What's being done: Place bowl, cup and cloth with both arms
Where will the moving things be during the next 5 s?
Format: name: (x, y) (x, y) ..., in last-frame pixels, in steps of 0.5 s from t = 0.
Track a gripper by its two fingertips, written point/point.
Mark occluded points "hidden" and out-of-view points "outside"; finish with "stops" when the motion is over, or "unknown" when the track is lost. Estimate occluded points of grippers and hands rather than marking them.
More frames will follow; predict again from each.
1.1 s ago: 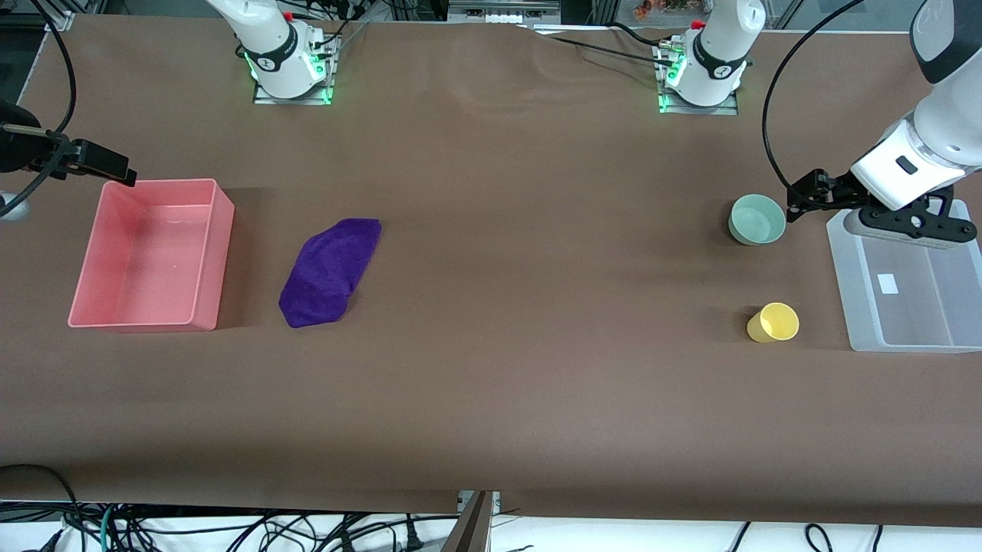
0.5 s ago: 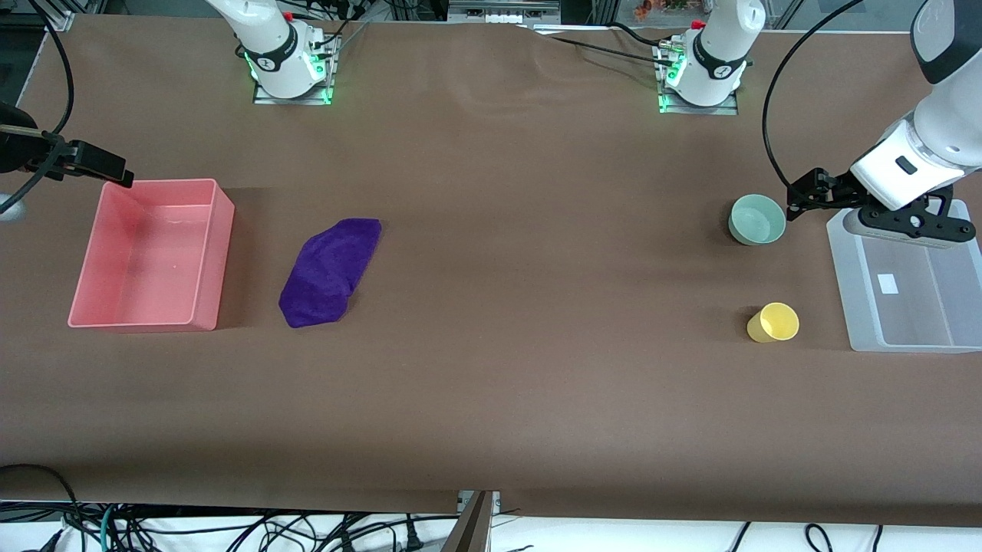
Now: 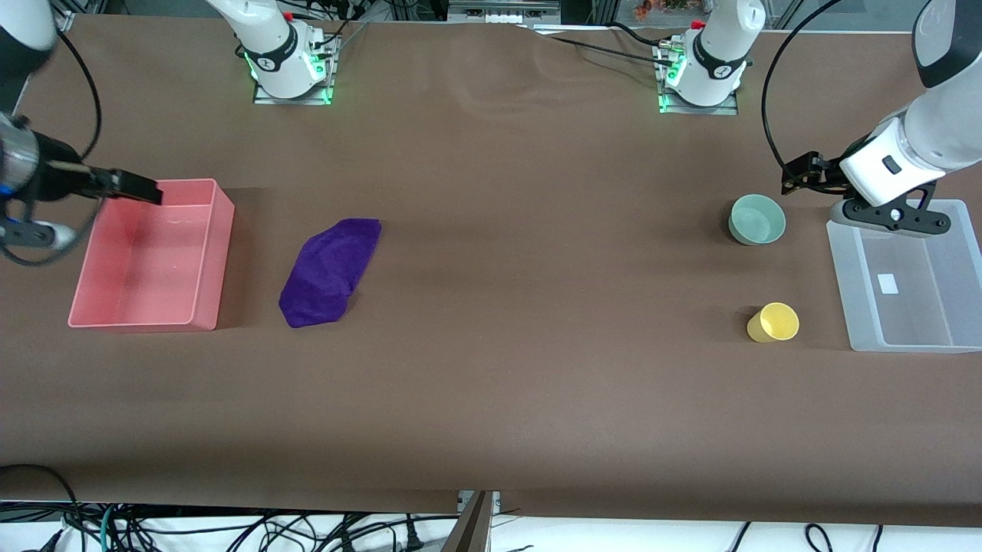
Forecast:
purple cloth: (328, 273) (328, 273) (328, 273) (328, 273) (327, 273) (311, 271) (219, 260) (133, 251) (157, 260) (170, 265) (170, 265)
green bowl: (756, 219) (756, 219) (756, 219) (756, 220) (754, 222) (806, 224) (870, 239) (911, 256) (903, 266) (899, 271) hidden
robot's left gripper: (786, 190)/(842, 200) (787, 216)/(836, 227) (776, 223)/(812, 249) (760, 233)/(782, 257) (762, 243)/(764, 246) (805, 244)/(806, 245) (929, 261)/(931, 262) (925, 280)/(927, 281) (926, 286)/(946, 300) (908, 280)/(953, 310) (802, 304)/(842, 318)
robot's right gripper: (99, 193)/(157, 198) (185, 235)/(235, 238) (257, 260)/(298, 261) (296, 271)/(333, 272) (317, 277)/(335, 277) (319, 275)/(319, 275) (219, 252)/(219, 252) (115, 228)/(115, 228) (114, 237)/(133, 232) (62, 230)/(114, 213) outside/(60, 191)

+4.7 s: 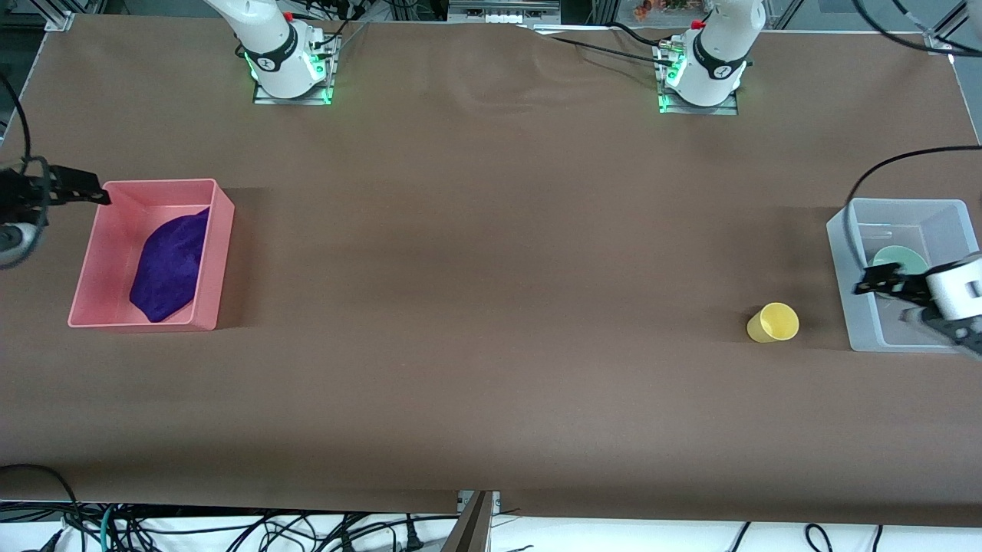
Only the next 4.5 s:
yellow cup: (773, 322) (773, 322) (775, 319) (836, 286) (896, 270) (920, 268) (909, 275) stops
robot's left gripper: (854, 290)/(898, 313) (783, 314)/(815, 323) (788, 320)/(792, 321) (852, 291)/(853, 291) (969, 262)/(971, 263) (939, 274)/(941, 275) (932, 273)/(956, 284) (897, 261)/(952, 284) (829, 253)/(884, 276) (804, 214)/(865, 223)
robot's right gripper: (44, 218)/(103, 199) outside/(48, 186) (33, 186)/(102, 180) stops

